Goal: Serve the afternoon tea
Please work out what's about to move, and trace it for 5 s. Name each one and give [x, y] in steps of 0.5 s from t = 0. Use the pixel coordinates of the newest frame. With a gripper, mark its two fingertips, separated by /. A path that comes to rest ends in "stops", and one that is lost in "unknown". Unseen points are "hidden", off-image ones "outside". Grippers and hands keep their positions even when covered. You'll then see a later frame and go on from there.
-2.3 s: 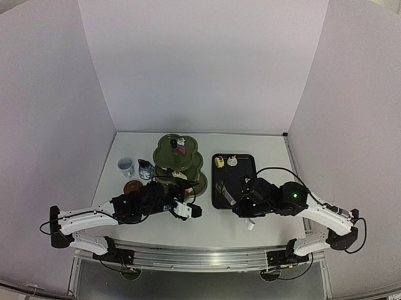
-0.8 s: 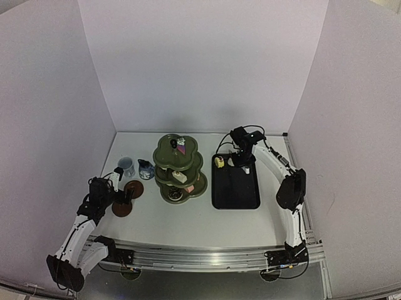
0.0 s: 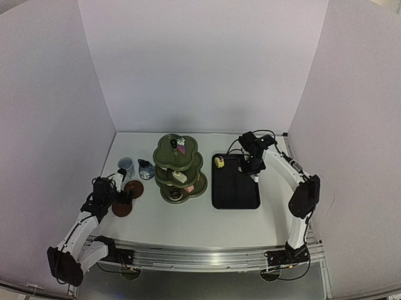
white-handled metal tongs: [249, 171] [253, 181] [253, 182] [252, 183] [250, 184] [248, 185] [247, 182] [246, 177] [244, 177] [245, 175] [245, 172]
right gripper: [244, 172]/[252, 171] [250, 188]/[258, 186] [249, 189]/[259, 187] [248, 190]/[258, 188] [247, 190]/[256, 188] [245, 190]/[255, 188] [244, 187]/[253, 185] [242, 182]/[252, 181] [241, 182]/[251, 181] [241, 180]/[251, 179] [242, 176]/[251, 175]

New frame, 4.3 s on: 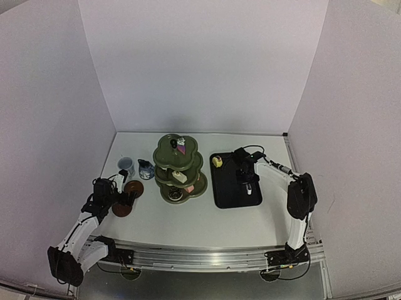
white-handled metal tongs: [244, 176] [245, 173] [245, 170] [245, 169] [245, 168] [245, 168] [245, 167] [245, 168] stops
right gripper: [241, 182]/[251, 181] [241, 178]/[251, 177] [242, 174]/[251, 173] [242, 172]/[251, 171] [242, 172]/[251, 171] [242, 171]/[252, 170] [242, 171]/[252, 169] [242, 172]/[251, 170] stops

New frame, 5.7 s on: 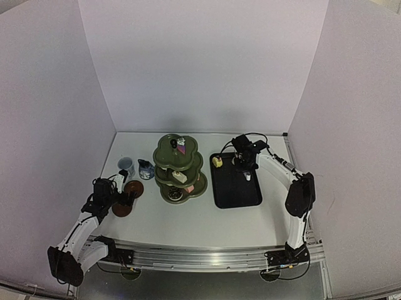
white-handled metal tongs: [242, 167] [242, 169] [242, 170] [242, 170] [243, 168] [235, 150] [203, 151] [178, 158] [180, 168] [183, 170] [184, 170]
white cream cupcake: [237, 160] [237, 160] [237, 160] [237, 159] [237, 158] [226, 136] [185, 136] [154, 143] [159, 156] [163, 155] [163, 154]
right gripper: [239, 171]/[248, 169] [239, 174]/[248, 172] [239, 174]/[247, 172] [240, 174]/[247, 172] [240, 173]/[248, 171] [234, 162]/[242, 160] [208, 166]/[215, 162] [186, 172]/[192, 166] [185, 177]/[192, 171] stops

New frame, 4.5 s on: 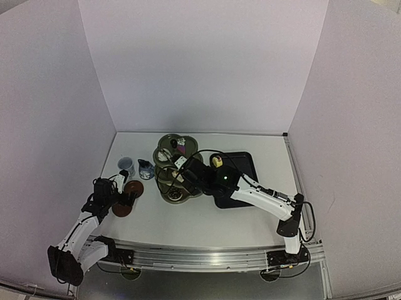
white-handled metal tongs: [183, 170] [184, 170] [184, 170] [185, 168] [192, 168] [207, 170] [223, 172] [230, 174] stops
right gripper: [187, 179]/[193, 172] [186, 179]/[194, 171] [186, 178]/[194, 171] [187, 177]/[196, 170] [194, 177]/[203, 170] [209, 178]/[218, 172] [224, 179]/[232, 175] [230, 180]/[239, 176] [229, 182]/[238, 178] stops

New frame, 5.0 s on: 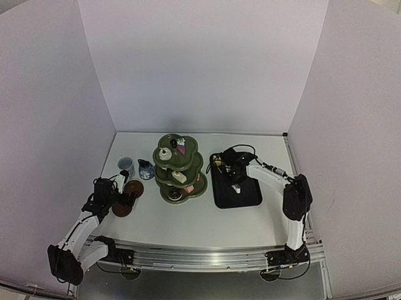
white-handled metal tongs: [227, 174] [225, 174] [219, 169] [213, 166] [205, 176] [205, 175] [206, 174] stops
yellow cake roll: [217, 161] [217, 161] [200, 147] [185, 139] [177, 155] [177, 155] [178, 155] stops
left gripper: [136, 193]/[132, 204] [136, 193]/[132, 204] [136, 193]/[132, 204] [136, 193]/[132, 204] [136, 193]/[132, 204] [136, 193]/[132, 204] [136, 193]/[132, 204] [136, 192]/[132, 204] [140, 175]/[141, 193] [155, 155]/[161, 177] [183, 156]/[184, 175]
right gripper: [227, 181]/[236, 178] [225, 180]/[232, 177] [225, 179]/[231, 174] [222, 179]/[227, 173] [210, 184]/[215, 178] [210, 183]/[215, 176] [210, 181]/[215, 175] [210, 180]/[215, 174] stops

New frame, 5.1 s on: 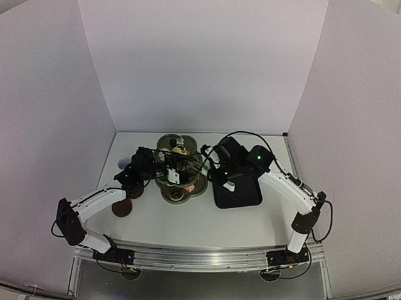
white-handled metal tongs: [206, 171] [206, 171] [206, 171] [205, 171] [203, 181] [201, 189] [202, 188] [204, 187] [216, 174] [228, 161] [242, 167]
left gripper: [190, 157]/[190, 174] [193, 160]/[192, 173] [195, 162]/[193, 172] [195, 165]/[193, 171] [193, 170]/[191, 176] [191, 174]/[189, 180] [192, 174]/[190, 180] [192, 174]/[190, 179] [186, 167]/[186, 178] [179, 160]/[182, 176] [160, 139]/[170, 162]
right gripper: [209, 178]/[214, 171] [209, 177]/[214, 171] [209, 177]/[214, 171] [206, 177]/[210, 169] [202, 175]/[208, 167] [197, 176]/[205, 169] [196, 180]/[204, 174] [201, 182]/[208, 178] [215, 171]/[222, 169] [229, 161]/[236, 159] [241, 164]/[249, 163]

